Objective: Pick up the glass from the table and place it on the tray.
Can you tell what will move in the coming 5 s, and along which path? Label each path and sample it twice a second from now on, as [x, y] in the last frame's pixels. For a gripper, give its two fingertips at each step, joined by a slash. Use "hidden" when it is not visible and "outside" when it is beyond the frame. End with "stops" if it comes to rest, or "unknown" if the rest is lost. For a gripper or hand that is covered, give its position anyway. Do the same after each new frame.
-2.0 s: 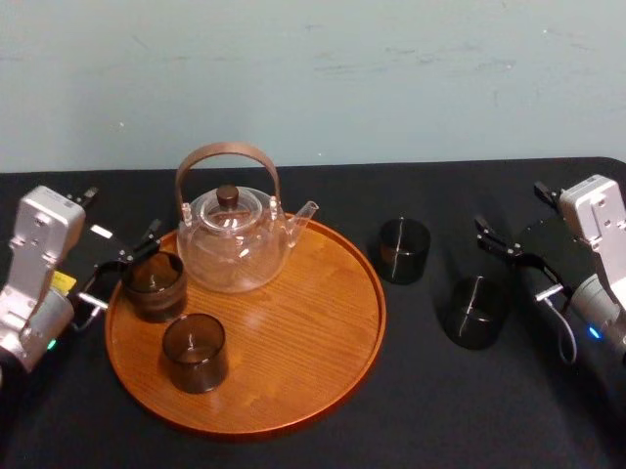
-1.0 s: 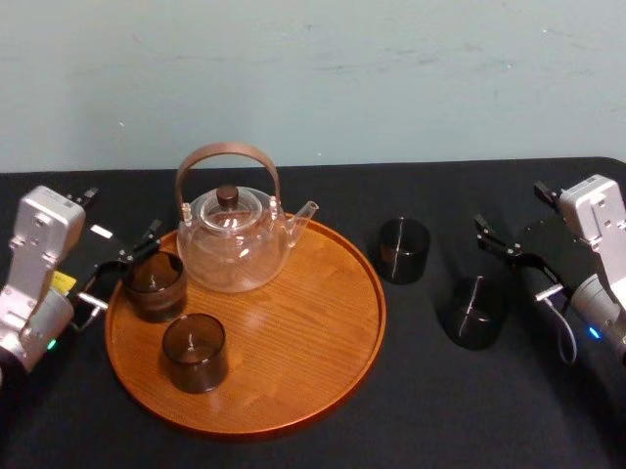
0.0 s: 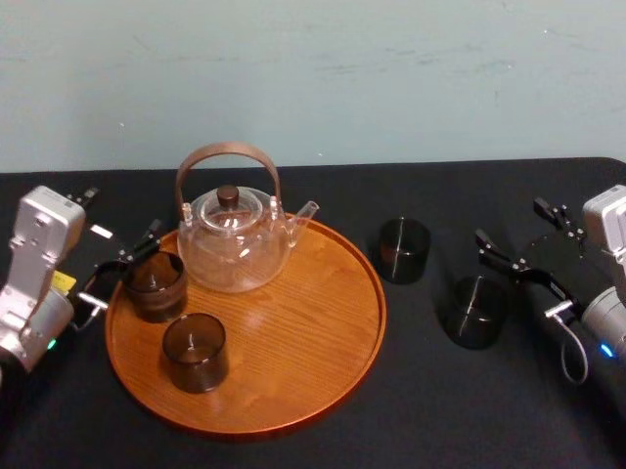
robot's right gripper: [481, 230]/[536, 203] [470, 255]/[524, 225] [453, 282]/[505, 251] [465, 298]/[517, 269] [466, 316]/[516, 288] [463, 323]/[512, 296] [464, 332]/[513, 306] [454, 327]/[501, 302] [443, 316]/[488, 292] stops

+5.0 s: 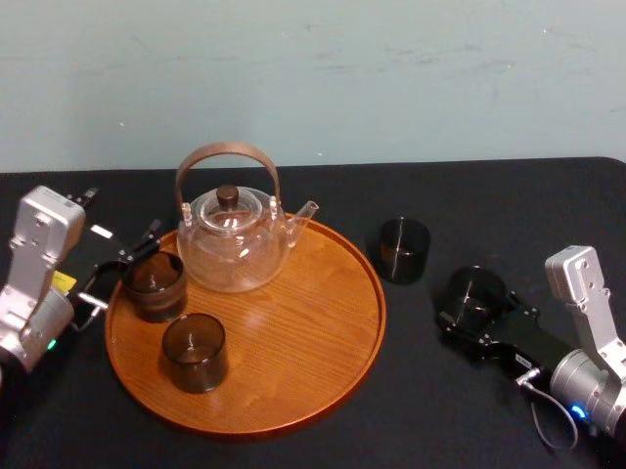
smoky glass cup: [472, 302] [464, 295] [435, 301] [392, 310] [346, 316] [318, 319] [298, 324] [284, 333] [284, 341] [285, 349] [282, 349]
robot's right gripper: [445, 313]/[486, 292] [438, 306]/[479, 281] [405, 318]/[444, 287] [361, 328]/[398, 293] [315, 337]/[350, 299] [291, 338]/[326, 300] [269, 345]/[303, 305] [257, 356]/[291, 315] [259, 369]/[292, 329] [259, 371]/[293, 331] [260, 369]/[296, 325]

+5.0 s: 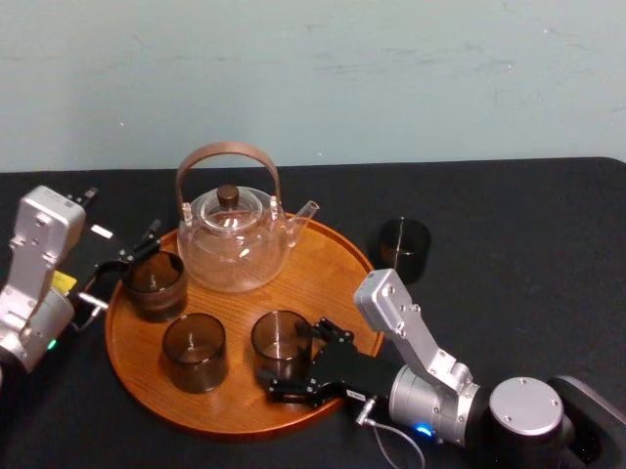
robot's right gripper: [260, 369]/[296, 325] [273, 343]/[312, 294] [302, 332]/[343, 284] [383, 307]/[428, 271] [444, 275]/[493, 248] [443, 266]/[490, 242] [438, 267]/[485, 242] [425, 264]/[470, 238] [410, 262]/[454, 235] [398, 256]/[441, 228] [391, 251]/[433, 224]

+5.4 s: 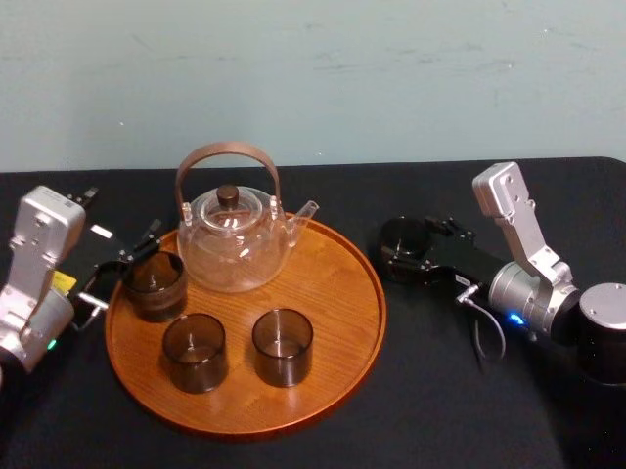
smoky glass cup: [403, 251] [403, 251] [403, 250] [403, 250] [403, 245] [403, 240] [393, 239] [367, 245] [345, 253] [332, 261] [330, 265]
robot's right gripper: [385, 248]/[426, 221] [385, 248]/[426, 221] [383, 252]/[423, 226] [383, 252]/[424, 226] [385, 250]/[421, 227] [385, 249]/[421, 225] [375, 237]/[412, 209] [348, 249]/[383, 217] [324, 261]/[358, 227] [312, 267]/[345, 234] [312, 269]/[345, 236]

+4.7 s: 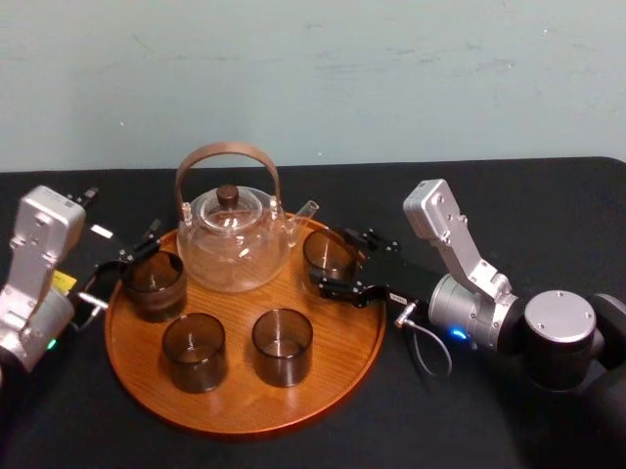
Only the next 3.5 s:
robot's right gripper: [312, 268]/[345, 235] [313, 271]/[346, 238] [311, 272]/[348, 235] [317, 259]/[355, 222] [361, 233]/[403, 196] [435, 236]/[483, 206] [455, 235]/[506, 206] [454, 236]/[505, 207]

